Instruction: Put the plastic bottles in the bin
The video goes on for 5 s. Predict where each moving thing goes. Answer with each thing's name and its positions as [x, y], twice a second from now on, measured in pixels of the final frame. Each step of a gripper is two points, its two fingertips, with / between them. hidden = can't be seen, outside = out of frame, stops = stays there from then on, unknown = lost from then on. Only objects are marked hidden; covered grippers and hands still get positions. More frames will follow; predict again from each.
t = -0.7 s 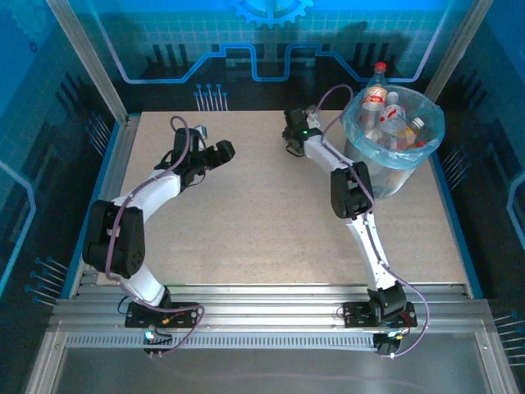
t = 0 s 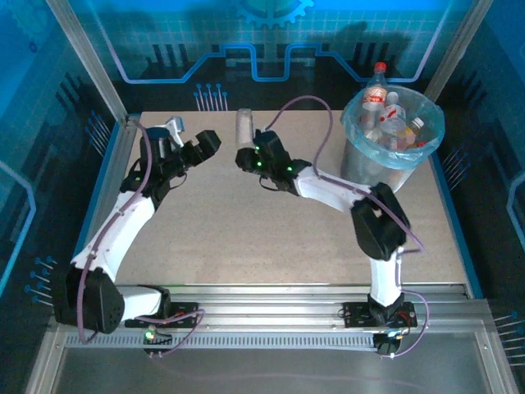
clear plastic bottle with blue cap: [244, 135] [247, 141] [247, 150] [243, 154] [247, 156] [259, 161] [272, 158] [332, 126] hidden hidden hidden
robot's left gripper: [198, 149]/[217, 137] [233, 159]/[247, 154] [249, 164]/[258, 163] [242, 159]/[250, 161] [258, 177]/[269, 187] [260, 178]/[272, 188] [258, 168]/[280, 190] [243, 154]/[269, 175] [245, 149]/[273, 165] [239, 144]/[268, 156] [236, 145]/[264, 155]
robot's right gripper: [241, 156]/[247, 157] [250, 166]/[256, 165] [255, 186]/[259, 183] [261, 190]/[276, 175] [256, 167]/[276, 150] [257, 172]/[270, 162] [267, 164]/[278, 157] [322, 130]/[337, 127] [396, 79]/[413, 82] [420, 106]/[434, 110] [418, 111]/[437, 117]

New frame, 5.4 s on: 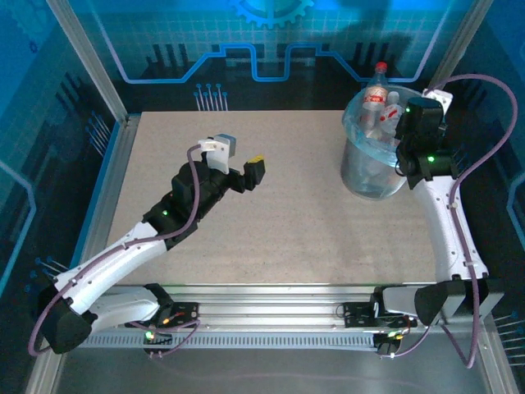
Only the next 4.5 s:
robot's left gripper: [232, 146]/[260, 156] [234, 148]/[262, 156] [236, 150]/[263, 157] [225, 154]/[252, 155] [221, 156]/[247, 155] [189, 172]/[219, 172] [172, 191]/[201, 192] [174, 186]/[202, 189] [167, 182]/[195, 180] [168, 184]/[196, 183]
robot's right gripper: [415, 118]/[433, 124] [411, 118]/[437, 129] [409, 126]/[435, 140] [416, 123]/[437, 137] [412, 127]/[430, 139] [366, 173]/[392, 174] [347, 200]/[371, 196] [339, 192]/[360, 187] [339, 185]/[366, 182] [338, 186]/[365, 181]

